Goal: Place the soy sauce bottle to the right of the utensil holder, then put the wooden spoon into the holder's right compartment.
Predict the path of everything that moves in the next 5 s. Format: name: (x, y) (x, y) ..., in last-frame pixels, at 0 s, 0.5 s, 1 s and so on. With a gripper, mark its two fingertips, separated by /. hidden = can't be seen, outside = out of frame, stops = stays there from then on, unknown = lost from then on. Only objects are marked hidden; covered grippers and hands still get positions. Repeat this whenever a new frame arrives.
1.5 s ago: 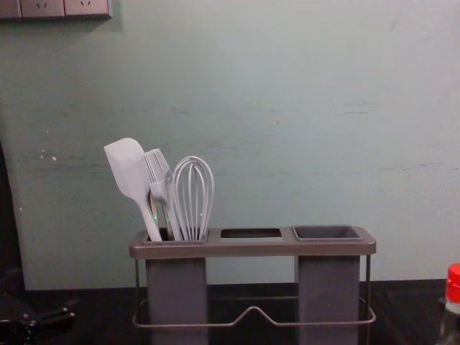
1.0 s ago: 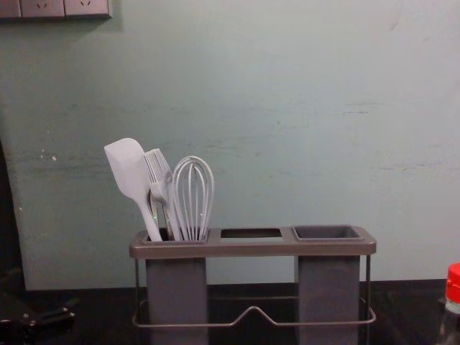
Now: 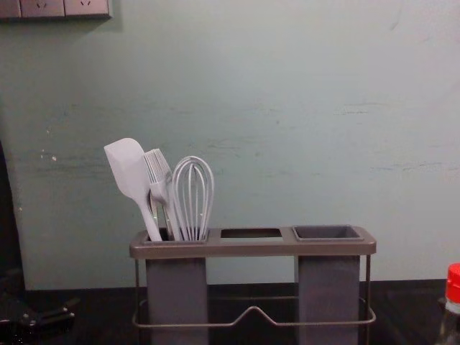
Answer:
soy sauce bottle with red cap: (454, 323) (454, 323) (454, 323) (454, 323) (454, 323) (454, 323) (454, 323) (454, 323) (450, 310) (445, 294) (432, 289)
right gripper: outside outside outside outside outside (419, 300)/(459, 286) (424, 296)/(459, 284) (431, 291)/(459, 282) (430, 265)/(456, 258) (426, 233)/(452, 227) (411, 226)/(437, 221)

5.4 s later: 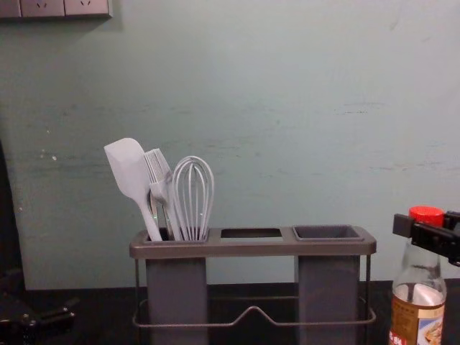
soy sauce bottle with red cap: (420, 287) (409, 288) (407, 287) (405, 293) stops
right gripper: (398, 225)/(425, 221) (387, 228)/(415, 223) (387, 226)/(414, 221) (378, 214)/(412, 206) (382, 201)/(427, 188) (369, 252)/(418, 228) (351, 331)/(402, 292) (372, 315)/(412, 300) outside outside outside

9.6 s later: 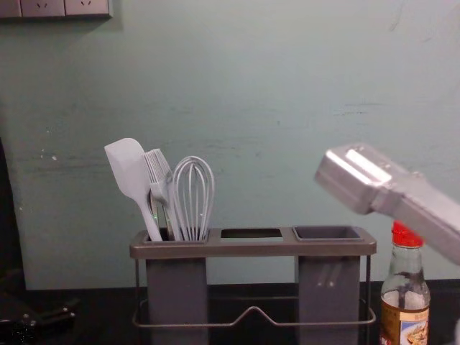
wooden spoon: hidden hidden (437, 272) (442, 232) (446, 193) (395, 145) (347, 117) (327, 123) (310, 132) (303, 167) (305, 194)
right gripper: outside outside (377, 240)/(435, 206) (383, 197)/(442, 167) (389, 154)/(450, 129) (342, 97)/(399, 78) (299, 62)/(352, 49) (281, 67)/(333, 54) (266, 74)/(316, 63) (259, 110)/(308, 98) (261, 135)/(311, 121)

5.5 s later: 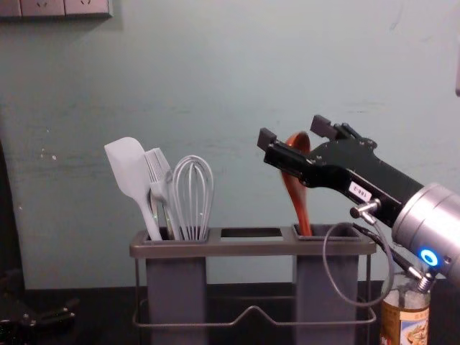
wooden spoon: (303, 219) (309, 243) stops
right gripper: (264, 139)/(317, 124) (271, 117)/(326, 103) (291, 126)/(349, 111) (344, 165)/(405, 147) (448, 236)/(459, 219) outside (420, 262)/(423, 258) (417, 261)/(420, 258) stops

